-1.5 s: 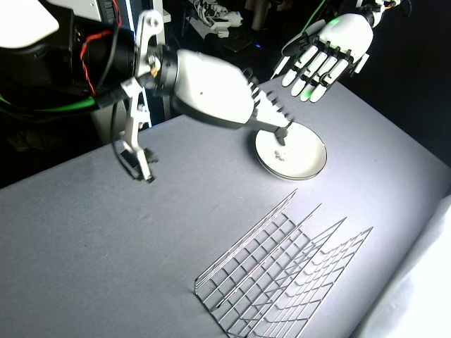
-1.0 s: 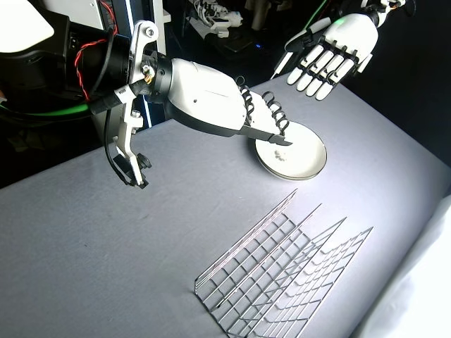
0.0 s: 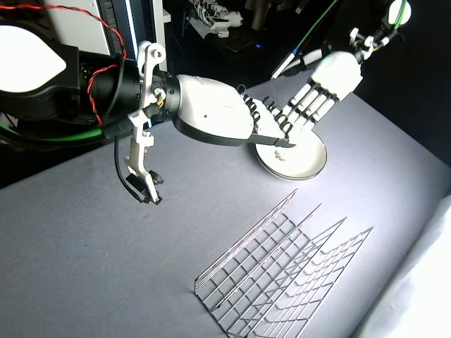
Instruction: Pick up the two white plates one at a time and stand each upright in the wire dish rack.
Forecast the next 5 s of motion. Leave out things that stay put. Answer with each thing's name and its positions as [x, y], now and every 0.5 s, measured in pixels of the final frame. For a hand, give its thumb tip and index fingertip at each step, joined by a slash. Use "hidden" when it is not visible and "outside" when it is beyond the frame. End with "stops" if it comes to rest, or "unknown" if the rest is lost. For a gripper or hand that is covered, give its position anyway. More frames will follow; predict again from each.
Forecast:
white plate with dark rim: [291, 150] [291, 150] [291, 150] [289, 150] [285, 151] stops
left robot hand: [224, 129]/[284, 127] [216, 136]/[284, 127] [207, 142]/[283, 127] [203, 147]/[283, 126] [206, 150]/[283, 123] [212, 149]/[289, 120] [220, 159]/[285, 131] [236, 166]/[291, 139] [253, 173]/[297, 148] [263, 174]/[300, 150] [268, 170]/[301, 147]
right robot hand: [285, 75]/[280, 118] [285, 81]/[283, 125] [286, 88]/[286, 133] [283, 94]/[285, 139] [273, 98]/[278, 142] [264, 97]/[263, 140] [264, 101]/[264, 140] [264, 101]/[264, 139] [263, 102]/[265, 139] [270, 96]/[274, 135] [282, 86]/[289, 128]

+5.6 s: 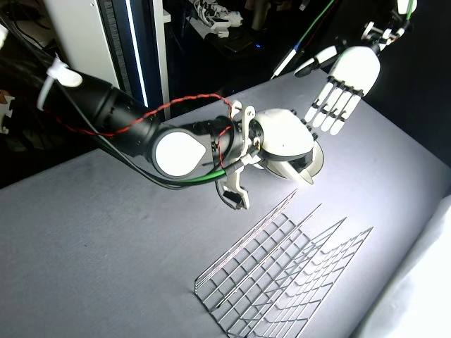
white plate with dark rim: [284, 151] [289, 142] [301, 137] [322, 138] [335, 144] [338, 158] [328, 184] [314, 210] hidden [280, 261] [254, 281]
wire dish rack: [280, 273] [280, 273] [280, 273] [280, 273] [280, 273] [280, 273] [280, 273] [280, 273] [280, 273] [278, 274] [271, 272]
left robot hand: [275, 165]/[302, 144] [276, 146]/[308, 127] [285, 131]/[320, 116] [307, 122]/[338, 116] [321, 125]/[352, 123] [323, 137]/[357, 134] [314, 161]/[350, 157] [302, 188]/[339, 183] [284, 226]/[324, 219] [260, 258]/[300, 246] [235, 278]/[271, 271]
right robot hand: [296, 75]/[307, 120] [302, 71]/[318, 116] [306, 68]/[325, 113] [309, 67]/[325, 113] [309, 67]/[325, 113] [305, 67]/[321, 115] [297, 76]/[312, 124] [290, 92]/[305, 135] [288, 98]/[299, 142] [289, 102]/[298, 146] [289, 103]/[297, 146]

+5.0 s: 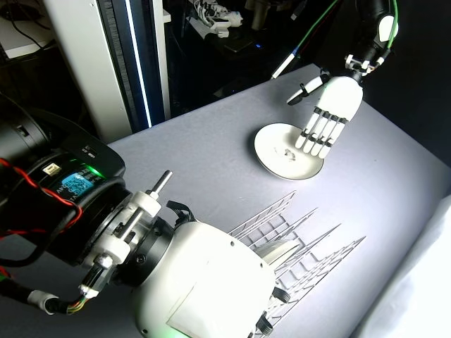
white plate with dark rim: [289, 151] [289, 151] [289, 151] [290, 151] [293, 150] [296, 150] stops
left robot hand: [235, 278]/[271, 271] [229, 268]/[292, 271] [247, 211]/[340, 205] [259, 153]/[355, 133] [242, 158]/[324, 120] [248, 162]/[320, 128] [254, 165]/[317, 135] [261, 165]/[314, 140] [270, 159]/[311, 138] [278, 154]/[309, 137] [280, 152]/[307, 138]
right robot hand: [289, 103]/[297, 146] [293, 105]/[304, 148] [293, 104]/[303, 147] [292, 105]/[302, 148] [291, 106]/[302, 150] [290, 106]/[303, 149] [290, 106]/[304, 149] [290, 106]/[305, 149] [289, 106]/[305, 149] [289, 106]/[305, 149] [296, 106]/[315, 150]

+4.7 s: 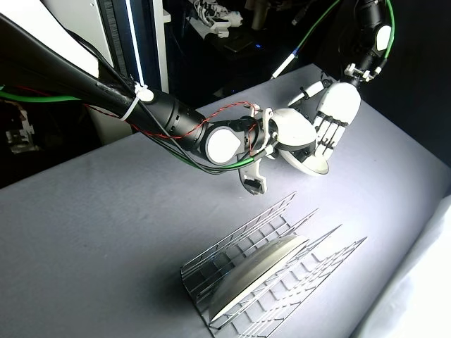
white plate with dark rim: [258, 277] [258, 277] [258, 277] [258, 277] [258, 277] [258, 277] [258, 277] [256, 279] [253, 281] [243, 289] [230, 297]
white plate with dark rim: [300, 148] [297, 150] [291, 144] [289, 131] [292, 131] [307, 132] [307, 162] [298, 184] [288, 207] [285, 212] [283, 212]
left robot hand: [282, 151]/[308, 137] [279, 152]/[306, 138] [275, 144]/[304, 128] [273, 126]/[304, 113] [276, 115]/[308, 111] [290, 115]/[324, 116] [291, 142]/[328, 143] [280, 168]/[317, 166] [270, 195]/[307, 189] [265, 198]/[314, 191] [261, 194]/[324, 189]
right robot hand: [289, 106]/[305, 149] [302, 106]/[321, 151] [312, 103]/[337, 148] [316, 98]/[345, 144] [317, 95]/[344, 142] [316, 94]/[341, 142] [315, 94]/[338, 141] [313, 94]/[335, 141] stops

